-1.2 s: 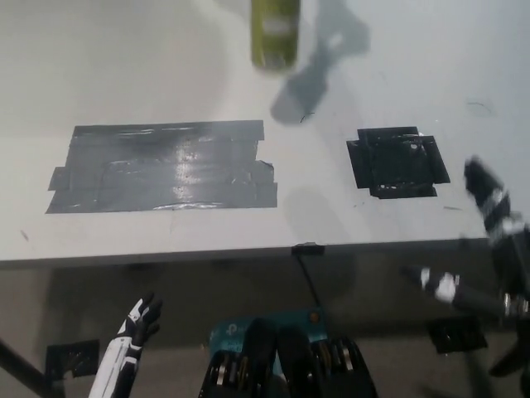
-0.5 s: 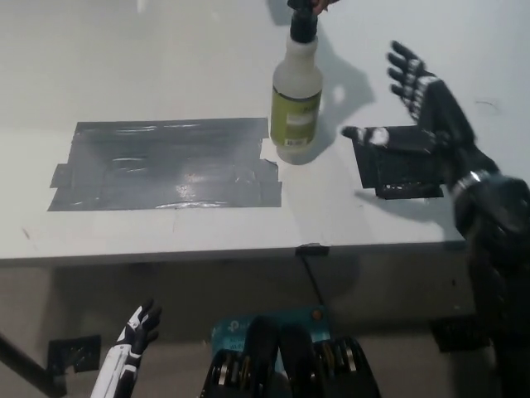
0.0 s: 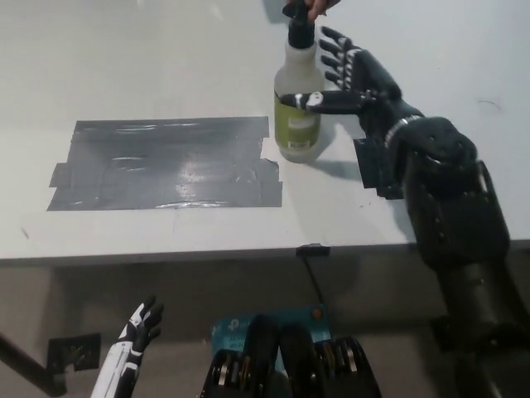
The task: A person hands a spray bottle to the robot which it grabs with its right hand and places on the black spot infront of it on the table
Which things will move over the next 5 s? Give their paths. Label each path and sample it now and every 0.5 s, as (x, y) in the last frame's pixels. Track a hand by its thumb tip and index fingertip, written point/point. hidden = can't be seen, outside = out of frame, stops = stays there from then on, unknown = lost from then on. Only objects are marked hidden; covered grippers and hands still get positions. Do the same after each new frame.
spray bottle with green label: (299, 88) (287, 86) (288, 83) (280, 67) (304, 86) (390, 73) (439, 80) (417, 110) (404, 116) (398, 114) (398, 114)
left robot hand: (160, 330)/(154, 296) (160, 330)/(154, 295) (160, 330)/(154, 295) (160, 330)/(154, 295) (157, 337)/(150, 302) (156, 343)/(148, 308) (152, 343)/(144, 308) (149, 337)/(142, 303) (148, 340)/(140, 306) stops
right robot hand: (280, 99)/(322, 29) (255, 110)/(295, 47) (254, 122)/(288, 68) (248, 102)/(275, 65) (271, 114)/(296, 84) (353, 95)/(385, 69) (397, 104)/(436, 78) (377, 136)/(413, 110) (368, 147)/(402, 118) (368, 155)/(400, 119) (392, 178)/(424, 120)
human hand: (311, 19)/(291, 5) (300, 18)/(287, 4) (301, 10)/(288, 1) outside outside outside outside outside outside outside outside

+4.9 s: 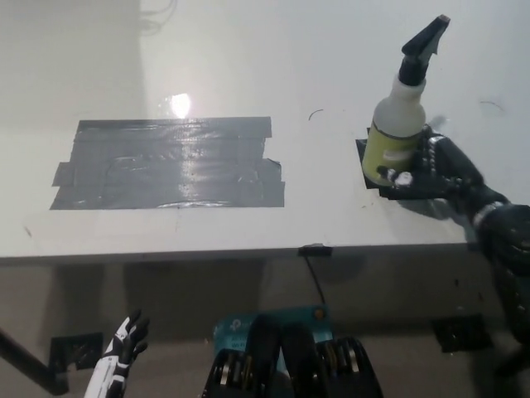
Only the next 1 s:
left robot hand: (147, 344)/(139, 309) (147, 339)/(139, 304) (149, 332)/(142, 298)
right robot hand: (378, 170)/(409, 119) (445, 209)/(484, 122) (398, 315)/(441, 209)

